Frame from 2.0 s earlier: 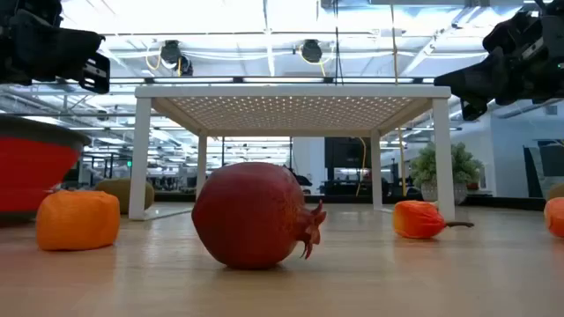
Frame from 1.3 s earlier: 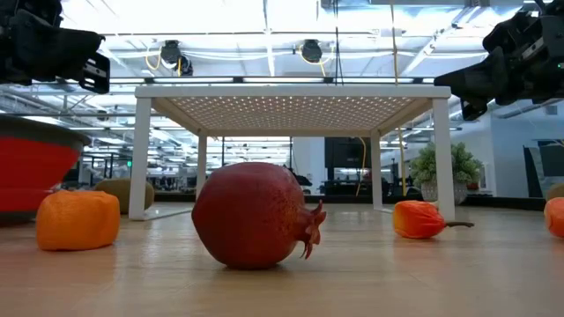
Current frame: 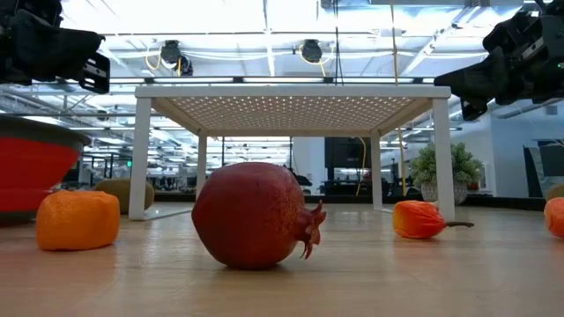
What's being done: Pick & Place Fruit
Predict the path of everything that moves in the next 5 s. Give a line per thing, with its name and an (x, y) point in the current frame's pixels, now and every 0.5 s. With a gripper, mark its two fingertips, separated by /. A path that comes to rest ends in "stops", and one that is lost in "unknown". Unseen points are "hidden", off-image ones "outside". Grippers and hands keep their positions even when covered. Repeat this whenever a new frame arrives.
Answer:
robot's left gripper: (98, 39)/(95, 37) (98, 39)/(95, 37) (107, 42)/(104, 41) (107, 22)/(104, 20) outside (142, 30)/(142, 30) (104, 68)/(104, 68) (33, 93)/(33, 93) outside outside outside
robot's right gripper: (435, 105)/(435, 106) (430, 107)/(430, 107) (430, 106)/(430, 106) (429, 81)/(429, 81) (430, 66)/(430, 67) (439, 57)/(439, 57) (445, 53)/(445, 53) stops

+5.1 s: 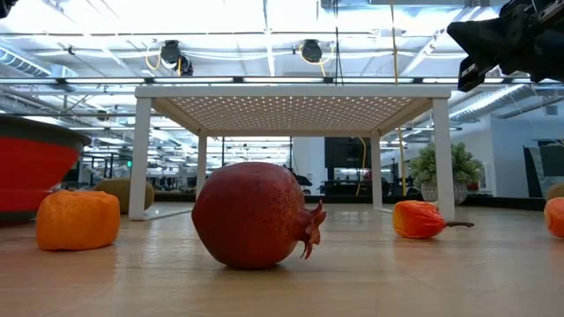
red and gray collapsible bowl: (25, 167) (25, 167) (25, 167) (23, 165) (21, 164) (15, 165) (4, 161) hidden hidden hidden hidden

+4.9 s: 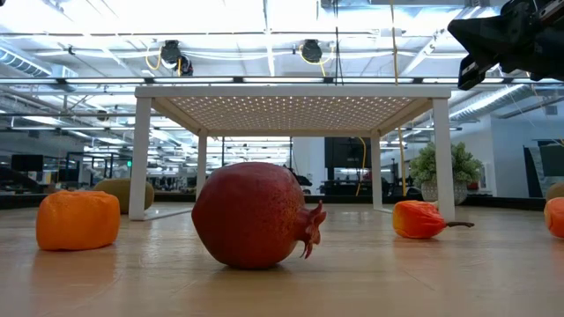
red and gray collapsible bowl: hidden hidden hidden (225, 2) (240, 5) (244, 8) (244, 13) (245, 23) (246, 31) (254, 33) (253, 32)
robot's left gripper: outside outside outside outside outside outside (196, 9)/(196, 9) (198, 37)/(198, 37) (201, 53)/(201, 53) (208, 51)/(208, 51) (207, 50)/(207, 50)
robot's right gripper: (445, 49)/(445, 49) (445, 49)/(445, 49) (444, 59)/(444, 59) (444, 67)/(444, 67) (444, 73)/(444, 73) stops

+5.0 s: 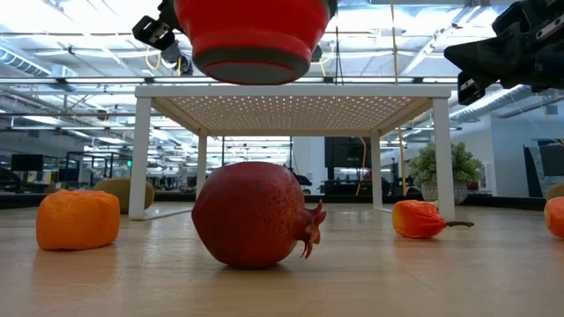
red and gray collapsible bowl: (253, 32) (251, 40) (247, 42) (245, 44) (247, 45) (248, 46) (246, 46) (240, 46) stops
robot's left gripper: (207, 50)/(207, 50) (205, 57)/(205, 57) (206, 58)/(206, 58) (196, 70)/(196, 70) (198, 69)/(199, 68) (203, 68)/(204, 67) (197, 72)/(206, 64) (176, 73)/(191, 61) (154, 45)/(170, 33) (126, 37)/(141, 27) (135, 22)/(136, 21)

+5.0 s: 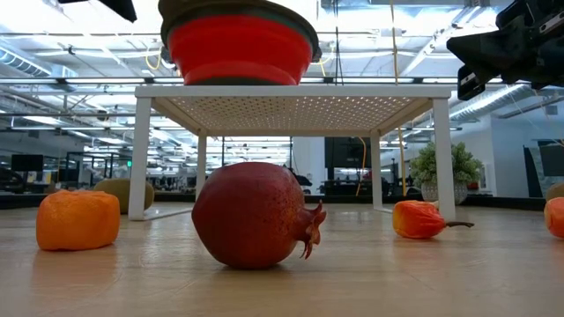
robot's left gripper: (135, 22)/(136, 21) (130, 36)/(130, 36) (116, 38)/(116, 38) (111, 32)/(111, 32) (114, 43)/(114, 43) (121, 52)/(121, 52) (125, 68)/(125, 68) (114, 82)/(114, 82) (111, 86)/(110, 85) stops
robot's right gripper: (446, 68)/(446, 68) (446, 68)/(446, 68) (446, 69)/(446, 69) (446, 68)/(446, 68) (446, 68)/(446, 68) (446, 69)/(446, 69) (454, 73)/(454, 73) (457, 51)/(457, 51) (457, 58)/(457, 58) (461, 69)/(461, 69) (471, 74)/(471, 74)

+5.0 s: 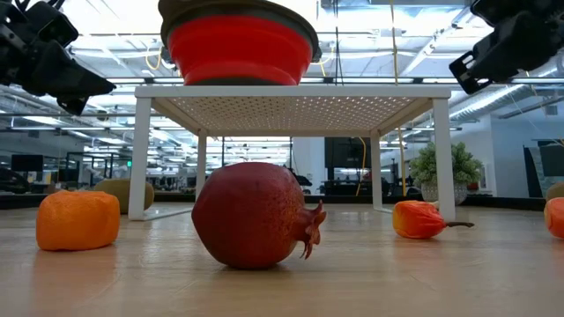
robot's right gripper: (471, 74)/(471, 74) (497, 86)/(497, 86) (555, 118)/(555, 118) outside outside outside outside outside outside outside outside

